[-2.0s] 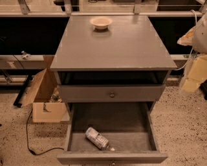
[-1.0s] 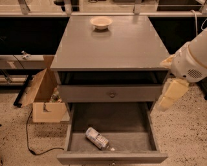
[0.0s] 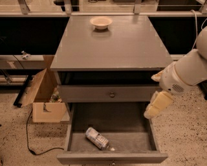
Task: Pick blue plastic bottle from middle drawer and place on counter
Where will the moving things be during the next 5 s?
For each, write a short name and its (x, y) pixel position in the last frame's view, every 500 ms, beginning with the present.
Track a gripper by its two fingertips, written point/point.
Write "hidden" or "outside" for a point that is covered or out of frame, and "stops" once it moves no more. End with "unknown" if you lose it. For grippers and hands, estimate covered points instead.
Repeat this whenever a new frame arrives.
robot gripper with yellow fingers: (147, 117)/(146, 111) (131, 125)/(131, 119) (117, 130)/(119, 124) (109, 132)/(111, 127) (105, 135)/(108, 130) (102, 138)/(105, 133) (95, 144)/(101, 134) (91, 145)/(99, 134) (90, 146)/(98, 135) (90, 146)/(98, 135) (90, 146)/(99, 136)

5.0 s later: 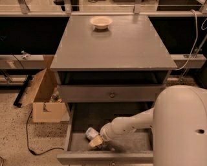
blue-labelled plastic bottle: (98, 139) (99, 139) (99, 138) (100, 124) (101, 111) (100, 113) (100, 112) (104, 106) (109, 97) (111, 94) (122, 82)
robot gripper with yellow fingers: (90, 146)/(99, 136) (92, 142)/(98, 135) (92, 140)/(99, 134) (94, 127)/(100, 118) (96, 114)/(101, 103) (94, 116)/(100, 105) (94, 116)/(100, 104) (98, 111)/(102, 97) (102, 102)/(106, 88) (105, 99)/(109, 84) (115, 86)/(120, 71)

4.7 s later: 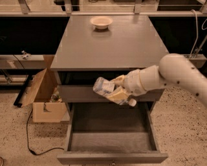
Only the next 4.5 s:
blue-labelled plastic bottle: (113, 92) (127, 76) (136, 60) (138, 45) (135, 36) (130, 33) (130, 34) (127, 38) (126, 41) (126, 43)
robot gripper with yellow fingers: (106, 97)/(111, 82) (119, 81)/(124, 66) (128, 64)/(135, 49) (130, 47)/(137, 35) (127, 38)/(134, 27) (123, 35)/(131, 24) (121, 35)/(129, 25) (118, 39)/(126, 29) (116, 41)/(126, 32) (115, 42)/(128, 35)

